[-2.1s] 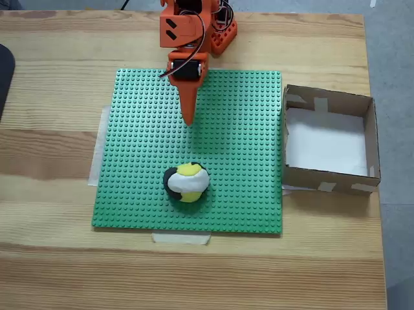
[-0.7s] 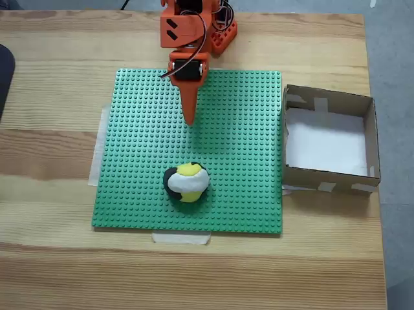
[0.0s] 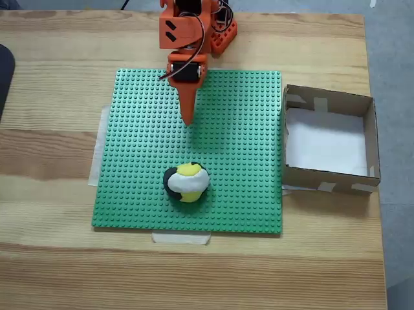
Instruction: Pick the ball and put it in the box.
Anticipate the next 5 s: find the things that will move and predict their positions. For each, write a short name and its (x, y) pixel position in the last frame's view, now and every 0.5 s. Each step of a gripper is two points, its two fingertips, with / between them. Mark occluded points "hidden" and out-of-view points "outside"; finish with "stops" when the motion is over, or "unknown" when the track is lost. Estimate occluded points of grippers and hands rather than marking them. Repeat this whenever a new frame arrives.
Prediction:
orange robot gripper: (188, 125)/(188, 121) (184, 122)/(185, 119) (181, 124)/(182, 121) (177, 141)/(179, 135) (176, 161)/(178, 152) (182, 177)/(184, 160) (182, 189)/(184, 161) (181, 194)/(185, 162) (182, 195)/(185, 166) (183, 190)/(186, 167) (184, 179)/(187, 162)

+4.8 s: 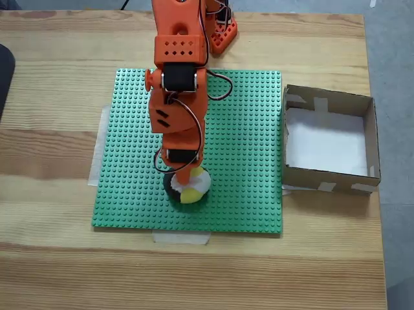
black, white and yellow ball: (187, 183) (190, 170) (237, 149) (290, 124) (330, 105) (339, 110) (334, 124) (328, 132) (329, 134) (327, 134) (325, 136)
orange robot gripper: (184, 185)/(186, 167) (185, 171)/(187, 155) (233, 148)/(231, 136) (287, 122)/(282, 114) (328, 104)/(319, 99) (338, 110)/(328, 103) (333, 124)/(323, 115) (328, 131)/(319, 121) (333, 131)/(321, 120) (338, 125)/(323, 116) (320, 118)/(309, 111)

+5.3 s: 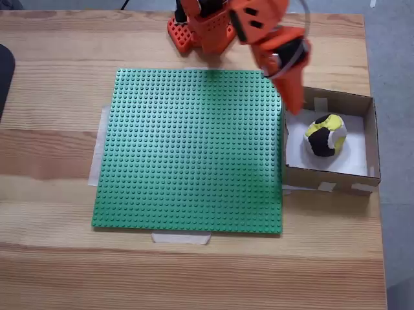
orange robot gripper: (295, 114)/(288, 108) (223, 124)/(221, 116) (208, 122)/(207, 116) (192, 120)/(193, 115) (181, 118)/(182, 115) (182, 119)/(183, 116) (184, 121)/(185, 118) (186, 122)/(186, 119) (189, 122)/(189, 119) stops

